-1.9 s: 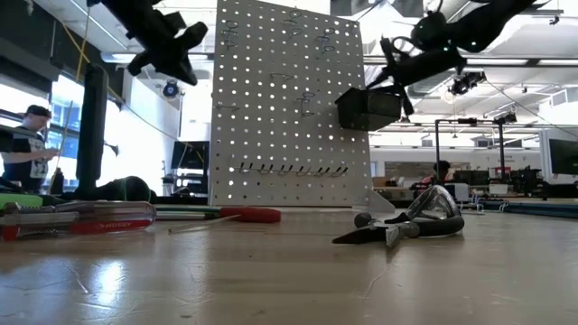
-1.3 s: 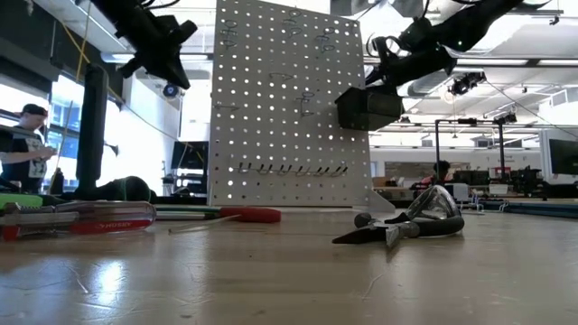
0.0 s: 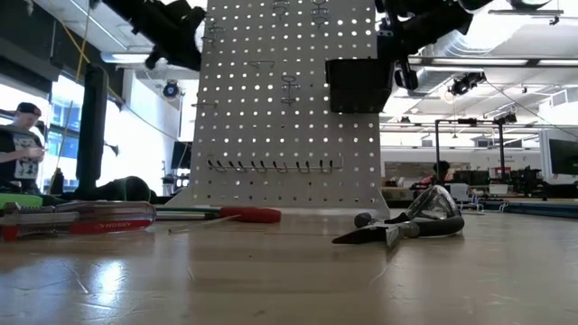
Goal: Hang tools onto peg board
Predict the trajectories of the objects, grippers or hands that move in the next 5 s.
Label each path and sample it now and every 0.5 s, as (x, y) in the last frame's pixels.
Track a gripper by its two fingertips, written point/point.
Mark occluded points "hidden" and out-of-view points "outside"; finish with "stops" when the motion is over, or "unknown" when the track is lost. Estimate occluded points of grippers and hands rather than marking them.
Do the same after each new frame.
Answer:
clear safety glasses: (431, 208) (437, 207) (443, 207) stops
robot's left gripper: (212, 71)/(212, 71) (216, 66)/(216, 66) (213, 63)/(213, 63) (207, 68)/(207, 68) (193, 65)/(194, 65) (177, 45)/(177, 45) (158, 13)/outside (69, 6)/outside outside outside outside
robot's right gripper: (359, 64)/(359, 64) (368, 62)/(368, 62) (373, 53)/(373, 53) (372, 54)/(372, 54) (384, 35)/(384, 35) (387, 33)/(387, 33) (403, 7)/(404, 11) (403, 2)/(407, 16) (414, 20)/(420, 33) stops

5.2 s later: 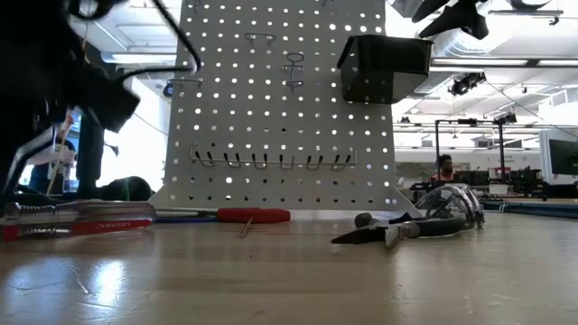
gray metal pegboard: (282, 97) (282, 97) (282, 97) (282, 97) (277, 97) (273, 97) (252, 97) (240, 97) (255, 97) stops
clear safety glasses: (447, 207) (447, 207) (447, 207) (447, 207) (447, 207) (447, 207) (447, 207) (449, 208) (463, 209) stops
robot's right gripper: (412, 23)/(418, 36) (407, 25)/(413, 38) (398, 10)/(403, 24) outside outside outside outside outside outside outside outside

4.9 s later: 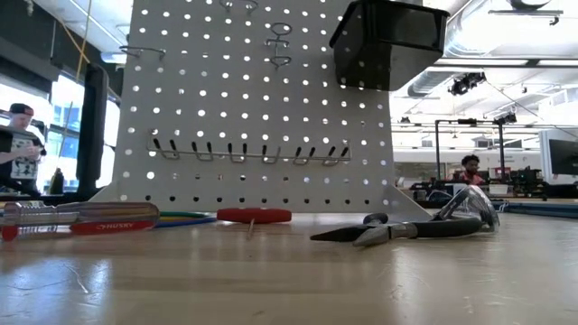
robot's right gripper: outside outside outside outside (341, 3)/(341, 3) outside outside outside outside outside outside

